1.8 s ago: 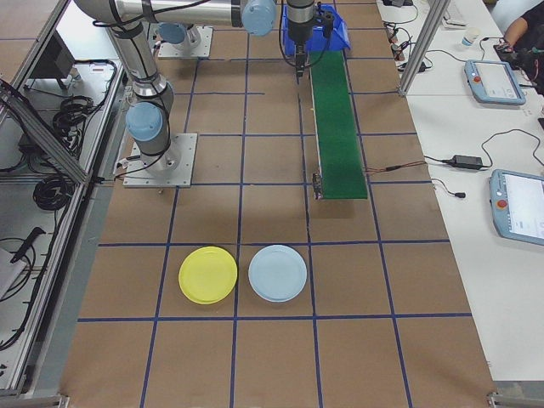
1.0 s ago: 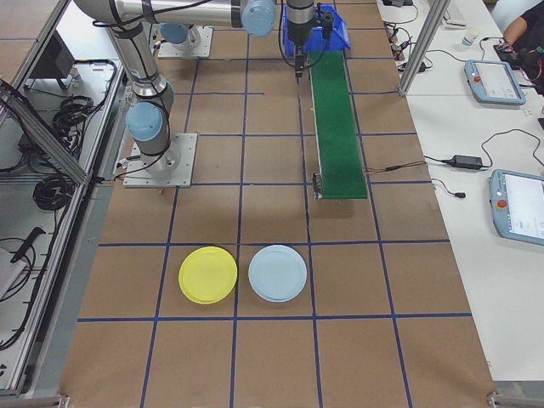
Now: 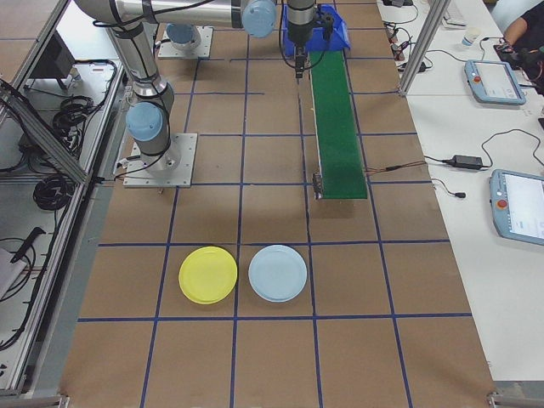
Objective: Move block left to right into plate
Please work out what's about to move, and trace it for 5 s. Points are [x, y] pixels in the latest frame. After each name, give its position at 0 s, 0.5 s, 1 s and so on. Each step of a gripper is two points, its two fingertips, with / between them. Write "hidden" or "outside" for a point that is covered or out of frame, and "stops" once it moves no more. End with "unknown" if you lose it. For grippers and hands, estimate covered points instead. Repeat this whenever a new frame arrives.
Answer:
purple block: hidden hidden hidden hidden hidden hidden hidden [328, 55] [329, 57] [329, 62] [330, 67]
right gripper: outside outside [322, 26]/[322, 21] [322, 27]/[322, 23] [324, 32]/[324, 27] [325, 37]/[325, 32] [327, 41]/[327, 36] [327, 47]/[327, 42] [328, 38]/[328, 33] [330, 23]/[330, 18] [331, 17]/[331, 12]

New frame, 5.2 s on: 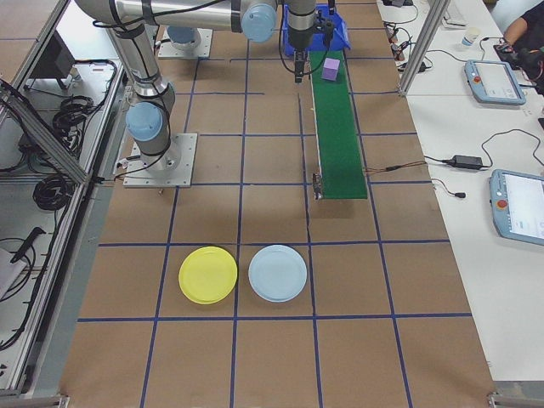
purple block: [331, 70] [331, 74] [332, 79] [332, 83] [333, 89] [334, 93] [335, 98] [336, 104] [337, 111] [338, 117] [338, 124]
left gripper: [298, 82]/[299, 77] [298, 82]/[299, 77] [298, 82]/[299, 77] [298, 82]/[299, 77] [298, 83]/[298, 78] [298, 83]/[298, 78] [298, 83]/[298, 78] [303, 88]/[304, 83] [308, 93]/[309, 87] [315, 100]/[316, 93] [327, 115]/[329, 108]
right gripper: [332, 14]/[332, 9] [330, 15]/[330, 10] [329, 16]/[329, 10] [328, 16]/[328, 11] [327, 16]/[327, 11] [327, 16]/[327, 11] [327, 16]/[327, 11] [326, 17]/[326, 12] [325, 19]/[325, 13] stops

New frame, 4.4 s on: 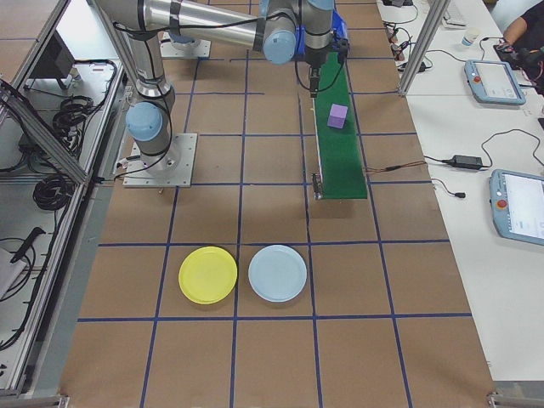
purple block: [337, 116] [338, 123] [339, 130] [340, 137] [341, 142] [341, 146] [339, 157] [327, 187] [302, 231] [284, 249] [276, 261]
left gripper: [313, 97]/[314, 91] [325, 112]/[326, 105] [337, 127]/[339, 119] [349, 142]/[352, 133] [345, 154]/[348, 142] [343, 159]/[346, 146] [342, 168]/[345, 156] [331, 197]/[332, 184] [307, 244]/[307, 230] [289, 263]/[289, 249] [283, 274]/[283, 260]
right gripper: [324, 20]/[324, 14] [323, 22]/[323, 17] [322, 24]/[322, 19] [321, 26]/[321, 21] [324, 26]/[324, 21] [323, 27]/[323, 22] [323, 27]/[323, 22] [323, 23]/[323, 18] [324, 19]/[324, 14] [325, 24]/[325, 19] [324, 33]/[324, 28]

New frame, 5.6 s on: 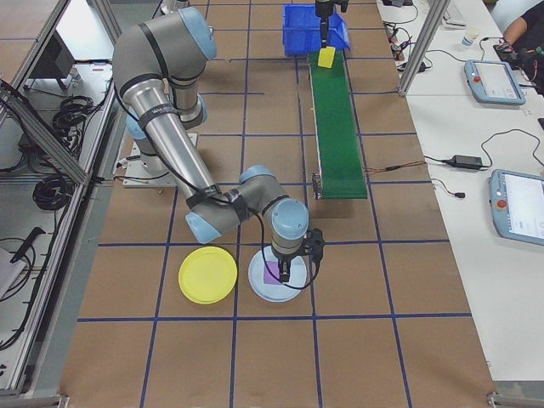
yellow block: [326, 57] [327, 61] [328, 65] [329, 70] [330, 76] [330, 81] [331, 87] [332, 92] [333, 98] [333, 103] [334, 108]
left gripper: [284, 282]/[284, 268] [292, 238]/[292, 226] [300, 195]/[301, 184] [307, 151]/[309, 142] [309, 109]/[310, 101] [307, 71]/[308, 65] [304, 62]/[304, 57] [300, 62]/[300, 56] [296, 62]/[296, 57] [293, 64]/[293, 59] [290, 67]/[291, 61]

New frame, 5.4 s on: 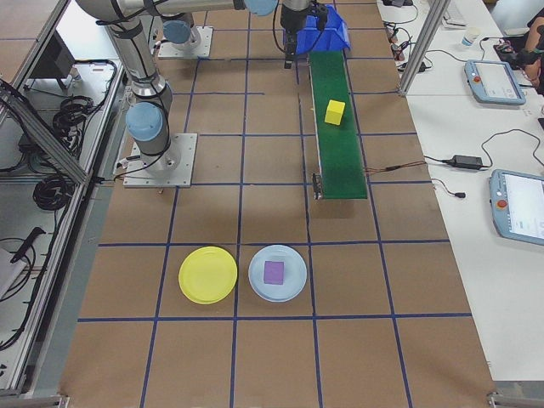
yellow block: [335, 112] [336, 118] [336, 124] [337, 130] [337, 137] [338, 143] [326, 169] [310, 200] [285, 229] [238, 252] [208, 267]
left gripper: [287, 69]/[289, 63] [303, 86]/[305, 79] [319, 102]/[321, 95] [331, 121]/[333, 113] [340, 143]/[344, 133] [342, 154]/[345, 143] [333, 181]/[334, 169] [321, 213]/[319, 200] [299, 244]/[295, 230] [249, 272]/[248, 258] [226, 278]/[226, 264]

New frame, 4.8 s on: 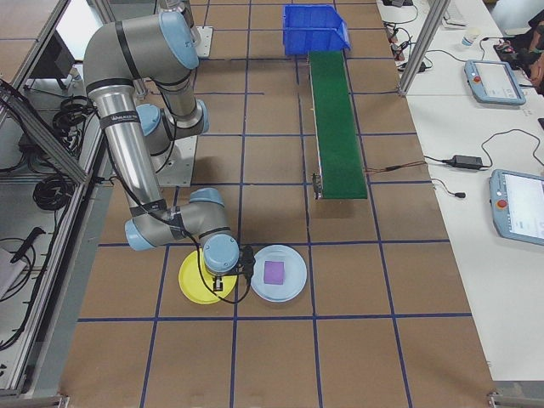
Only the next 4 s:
left gripper: [218, 291]/[218, 275] [240, 256]/[241, 242] [262, 221]/[264, 209] [285, 186]/[287, 176] [285, 155]/[287, 146] [283, 124]/[285, 117] [282, 93]/[283, 87] [289, 84]/[290, 78] [297, 77]/[298, 72]

